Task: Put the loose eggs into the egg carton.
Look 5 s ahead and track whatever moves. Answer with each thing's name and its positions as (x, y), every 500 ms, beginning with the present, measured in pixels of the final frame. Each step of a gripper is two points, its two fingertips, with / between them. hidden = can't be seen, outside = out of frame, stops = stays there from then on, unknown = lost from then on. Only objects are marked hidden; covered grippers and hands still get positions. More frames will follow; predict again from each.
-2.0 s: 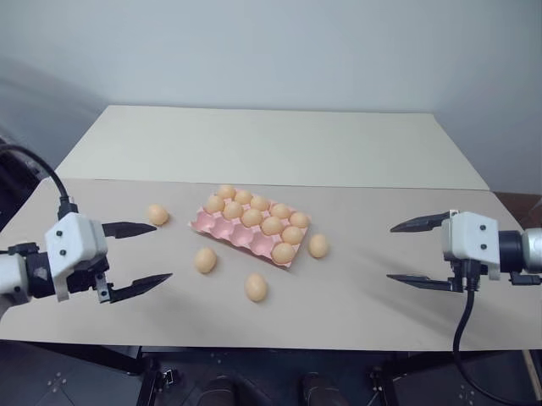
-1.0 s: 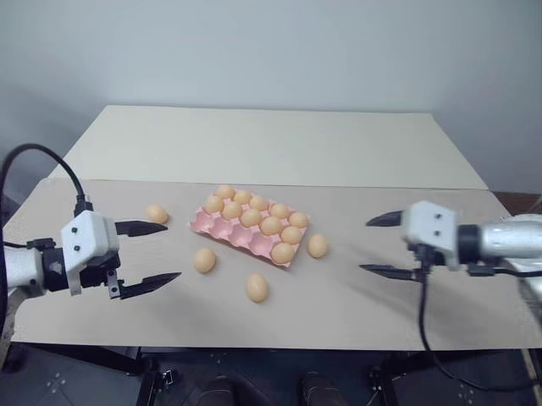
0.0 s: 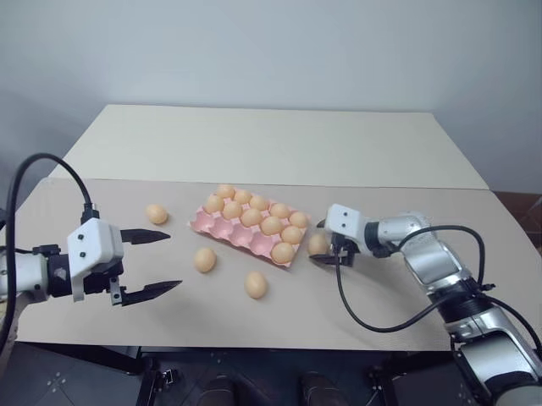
brown egg: (318, 245) (318, 246) (267, 220) (257, 230) (257, 243) stops
brown egg: (256, 285) (256, 287) (253, 287) (252, 287) (252, 287) (251, 287) (251, 287) (252, 287) (251, 287) (251, 286) (222, 225)
left gripper: (171, 236)/(183, 281) (152, 235)/(166, 278) (135, 241)/(152, 282) (135, 245)/(152, 285) (135, 242)/(152, 282) (150, 250)/(161, 295) (148, 249)/(160, 293) (152, 252)/(163, 296) (152, 255)/(163, 299) (151, 254)/(163, 297) (147, 254)/(159, 297)
right gripper: (316, 226)/(308, 257) (313, 236)/(308, 258) (260, 206)/(255, 233) (250, 214)/(245, 243) (253, 217)/(249, 255) (320, 253)/(320, 297) (309, 249)/(307, 294) (253, 259)/(252, 301) (246, 265)/(243, 304) (245, 272)/(243, 299) (218, 208)/(212, 237)

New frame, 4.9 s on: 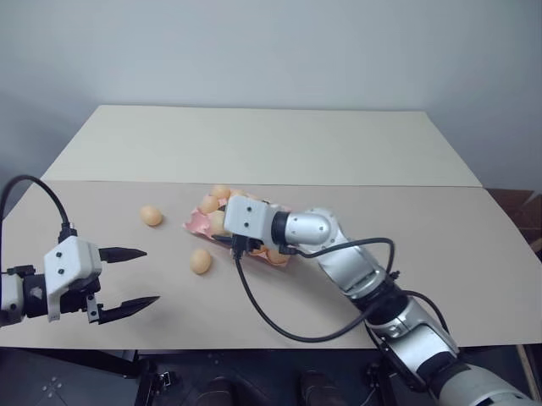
brown egg: (220, 223) (231, 232) (234, 234) (234, 234) (235, 234) (236, 234) stops
brown egg: (200, 261) (198, 261) (200, 261) (199, 261) (200, 261) (202, 261) (205, 260) (202, 261) (197, 221) (212, 223) (218, 227)
left gripper: (147, 254)/(160, 296) (143, 257)/(157, 299) (142, 256)/(156, 298) (136, 256)/(152, 297) (144, 255)/(161, 292) (171, 250)/(190, 282) (196, 244)/(217, 270) (200, 250)/(216, 266) (196, 209)/(213, 230) (212, 206)/(225, 229) (199, 197)/(215, 227)
right gripper: (218, 209)/(212, 236) (220, 205)/(214, 241) (231, 207)/(225, 246) (310, 233)/(311, 277) (338, 245)/(340, 292) (341, 241)/(338, 287) (337, 237)/(332, 280) (340, 233)/(333, 275) (332, 233)/(324, 274) (335, 233)/(325, 274) (337, 232)/(327, 273)

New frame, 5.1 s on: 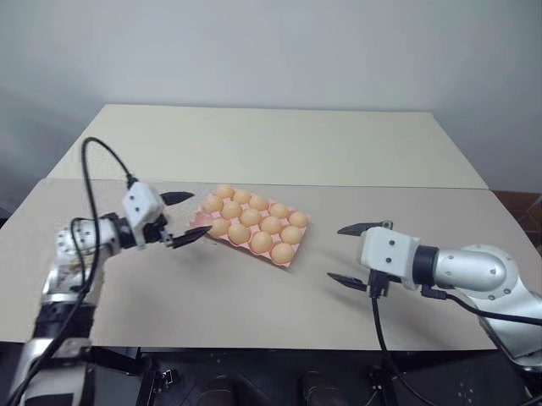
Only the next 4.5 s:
brown egg: (157, 215) (160, 213) (160, 213) (160, 213) (160, 212) (160, 210) (161, 208) (180, 210) (195, 217) (201, 221)
left gripper: (195, 195)/(213, 226) (126, 239)/(146, 275) (116, 217)/(143, 246) (139, 193)/(167, 211) (158, 195)/(183, 209) (165, 194)/(185, 206) (171, 193)/(187, 203) (178, 184)/(195, 200) (177, 179)/(197, 198) (163, 184)/(185, 206)
right gripper: (337, 232)/(327, 273) (335, 228)/(326, 270) (333, 229)/(325, 272) (336, 228)/(327, 270) (342, 228)/(331, 270) (345, 227)/(333, 269) (347, 227)/(335, 268) (348, 229)/(335, 269) (352, 231)/(337, 270) (353, 232)/(338, 271)

